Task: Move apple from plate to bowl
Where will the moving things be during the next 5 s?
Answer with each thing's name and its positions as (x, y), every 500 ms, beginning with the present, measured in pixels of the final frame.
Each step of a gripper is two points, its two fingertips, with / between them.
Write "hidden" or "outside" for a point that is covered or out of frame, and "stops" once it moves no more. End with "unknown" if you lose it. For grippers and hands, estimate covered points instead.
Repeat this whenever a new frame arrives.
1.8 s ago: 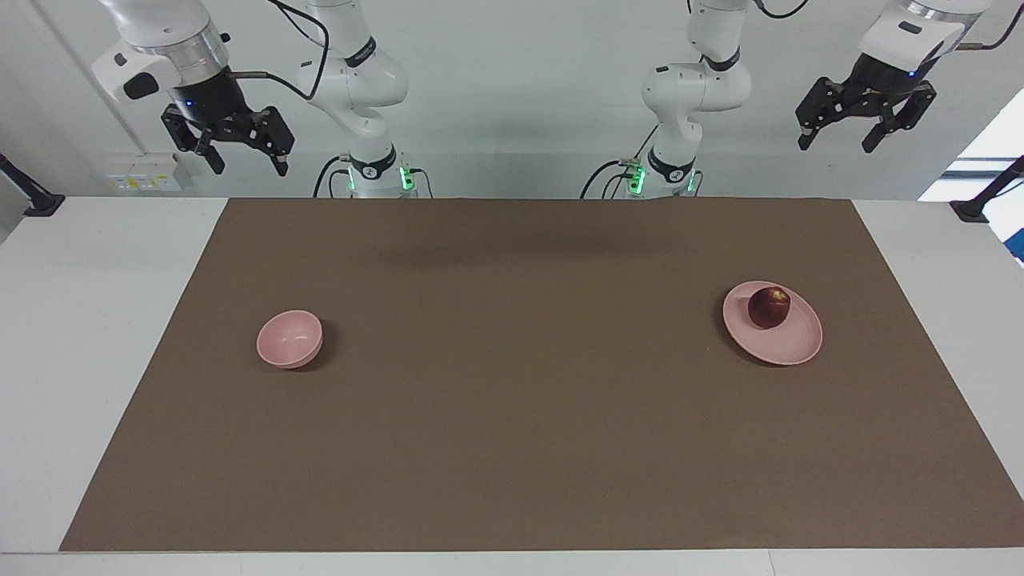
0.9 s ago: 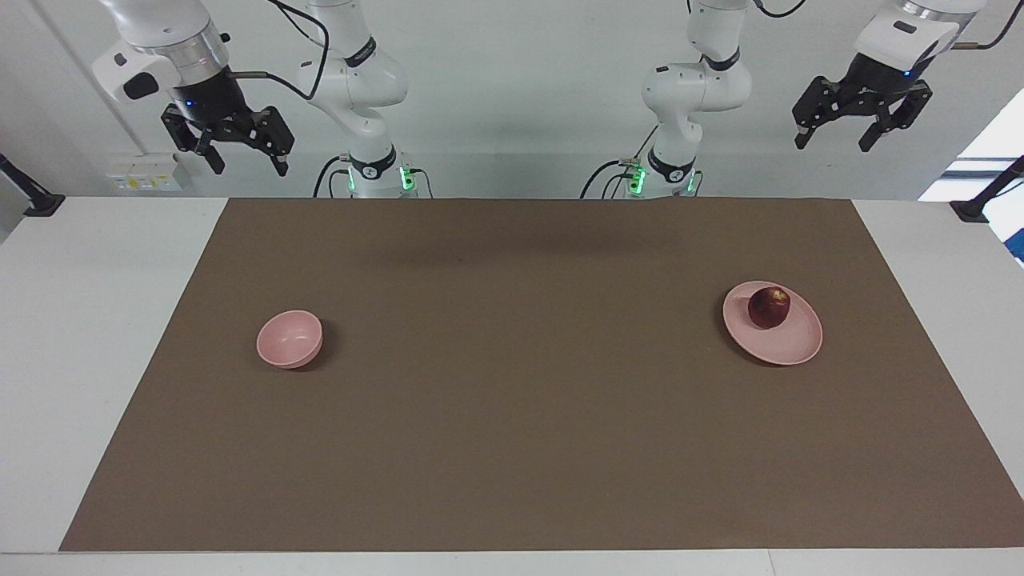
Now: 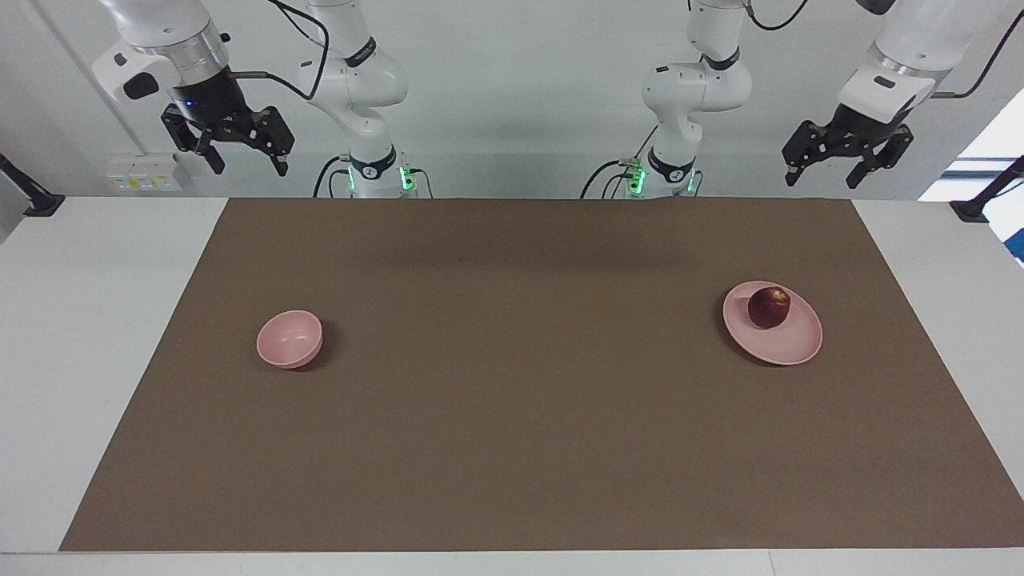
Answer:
robot's left gripper: (792, 185)/(849, 187) (788, 253)/(838, 252) (776, 288)/(822, 287) (762, 310)/(805, 310) (757, 309)/(799, 309) (752, 306)/(794, 306) (754, 307)/(789, 308) (755, 308)/(787, 308) (756, 308)/(788, 309) (759, 310)/(791, 311) (742, 288)/(775, 292)

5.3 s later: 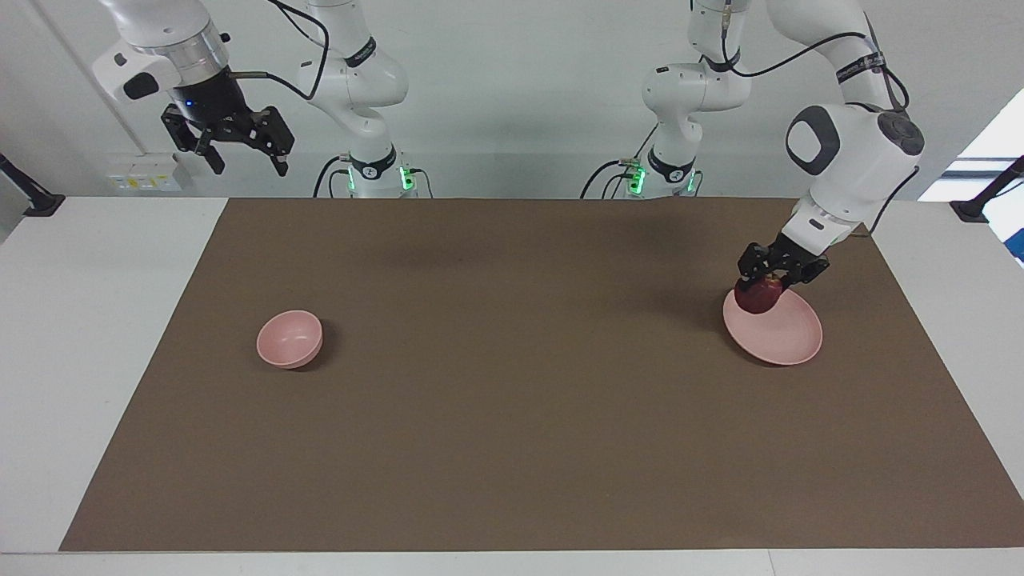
dark red apple: (758, 293) (678, 282) (632, 270) (602, 257) (580, 246) (557, 239) (542, 237) (531, 236) (512, 234) stops
robot's left gripper: (720, 283)/(750, 289) (665, 274)/(691, 284) (624, 262)/(649, 274) (591, 247)/(617, 261) (571, 235)/(594, 250) (541, 224)/(562, 242) (534, 223)/(555, 242) (518, 222)/(540, 240) (498, 219)/(521, 238) stops
robot's right gripper: (223, 169)/(282, 171) (223, 169)/(282, 171) (223, 169)/(282, 171) (223, 169)/(282, 171) (222, 169)/(281, 171) (246, 193)/(300, 192) (324, 224)/(358, 231) (390, 241)/(406, 263) (452, 247)/(467, 279) (476, 238)/(493, 272) (485, 227)/(503, 260)

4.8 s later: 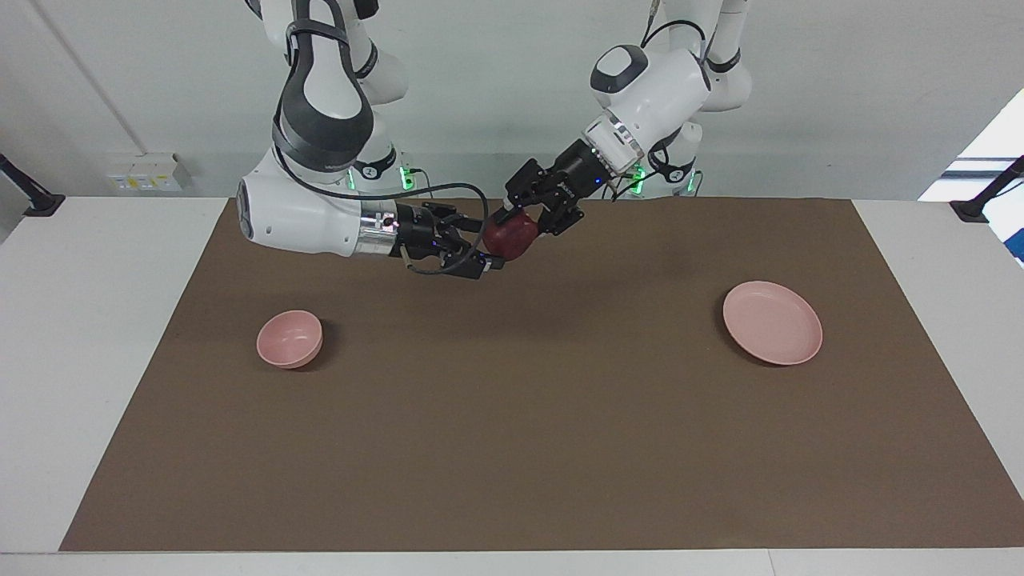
dark red apple: (509, 234) (510, 234) (510, 232) (508, 231) (486, 238) (418, 263) (350, 288) (284, 317) (280, 325) (279, 333) (281, 336)
robot's left gripper: (498, 222)/(521, 241) (497, 222)/(520, 241) (496, 222)/(518, 240) (495, 222)/(518, 240) (496, 216)/(526, 241) (505, 227)/(538, 248) (608, 261)/(651, 269) (699, 273)/(749, 274) (769, 196)/(827, 198) (789, 169)/(849, 172) (792, 161)/(851, 163)
robot's right gripper: (483, 229)/(502, 263) (493, 222)/(513, 254) (501, 220)/(521, 250) (503, 222)/(522, 249) (491, 226)/(508, 253) (430, 258)/(450, 277) (343, 285)/(374, 295) (271, 318)/(310, 320) (263, 325)/(302, 323) (262, 335)/(301, 333) (264, 336)/(303, 334)

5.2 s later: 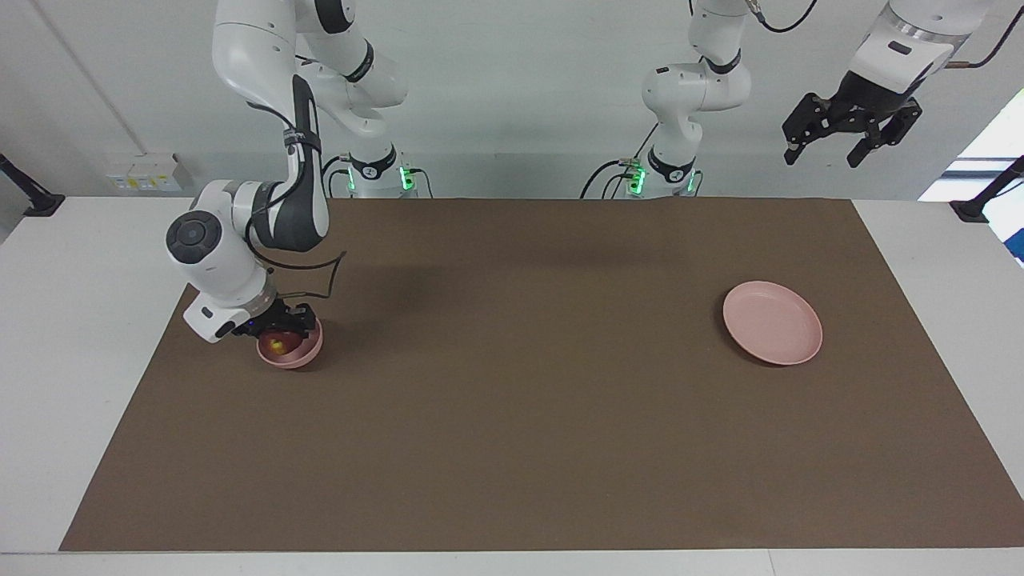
robot's right gripper: (265, 337)/(304, 334) (265, 337)/(305, 334) (263, 339)/(302, 336) (268, 343)/(307, 341) (269, 345)/(308, 342) (271, 346)/(310, 343) (272, 346)/(310, 343) (267, 345)/(312, 342) (263, 346)/(309, 343) (245, 326)/(296, 326) (270, 277)/(323, 282)

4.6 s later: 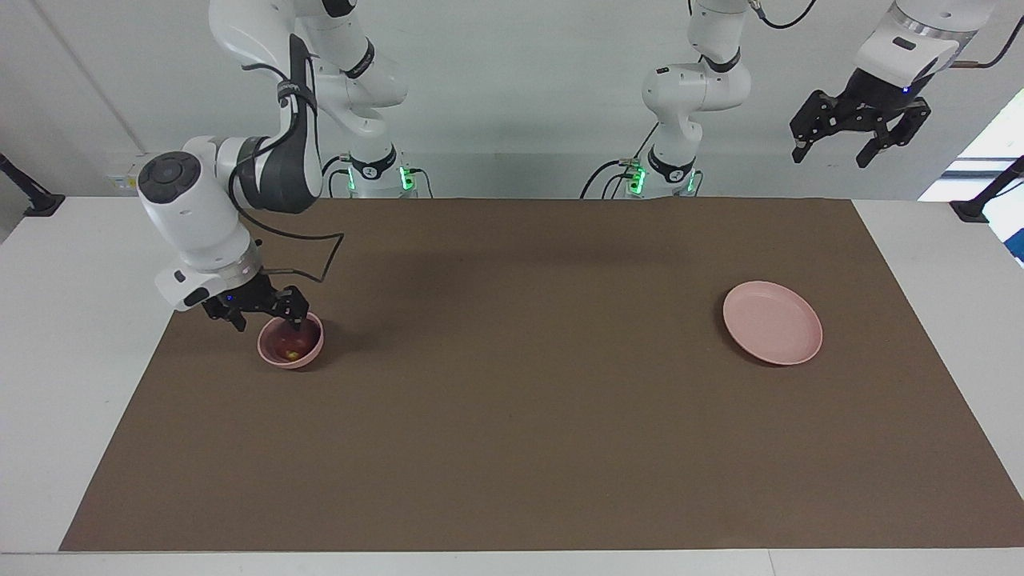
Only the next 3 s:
robot's right gripper: (247, 315)/(299, 317) (265, 262)/(319, 267) (230, 183)/(289, 190) (221, 164)/(280, 169) stops

